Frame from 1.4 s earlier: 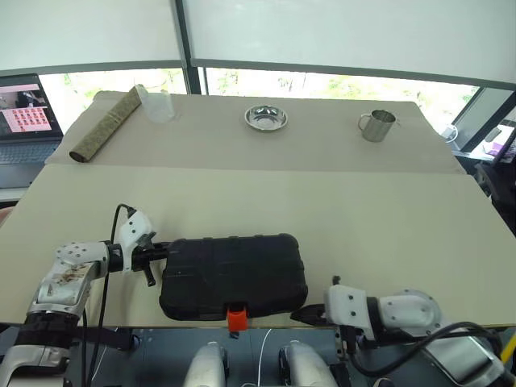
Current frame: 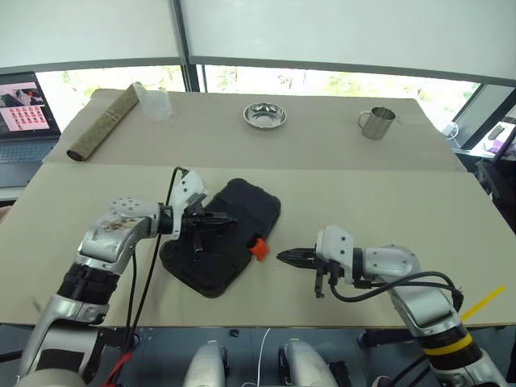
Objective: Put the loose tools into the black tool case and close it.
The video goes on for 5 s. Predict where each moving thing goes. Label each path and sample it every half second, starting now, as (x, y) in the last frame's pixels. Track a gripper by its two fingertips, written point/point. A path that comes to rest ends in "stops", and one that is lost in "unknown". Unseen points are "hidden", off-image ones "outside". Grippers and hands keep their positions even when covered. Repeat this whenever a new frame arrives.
black tool case with orange latch: (222, 238) (220, 238) (219, 239) (217, 240) (213, 243) (211, 244) (211, 244) (211, 244) (208, 245) (205, 246) (204, 247)
left gripper: (236, 219)/(236, 221) (239, 220)/(239, 222) (237, 224)/(237, 226) (235, 226)/(235, 229) (233, 228)/(233, 231) (232, 231)/(232, 233) (233, 231)/(233, 233) (231, 231)/(231, 234) (227, 231)/(227, 234) (223, 231)/(223, 235) (209, 233)/(213, 242)
right gripper: (277, 256)/(277, 258) (266, 249)/(266, 252) (259, 250)/(259, 252) (254, 249)/(254, 252) (252, 247)/(252, 249) (250, 246)/(250, 248) (247, 260)/(247, 262) (248, 257)/(248, 260) (247, 255)/(247, 258) (246, 253)/(246, 257) (263, 248)/(260, 257)

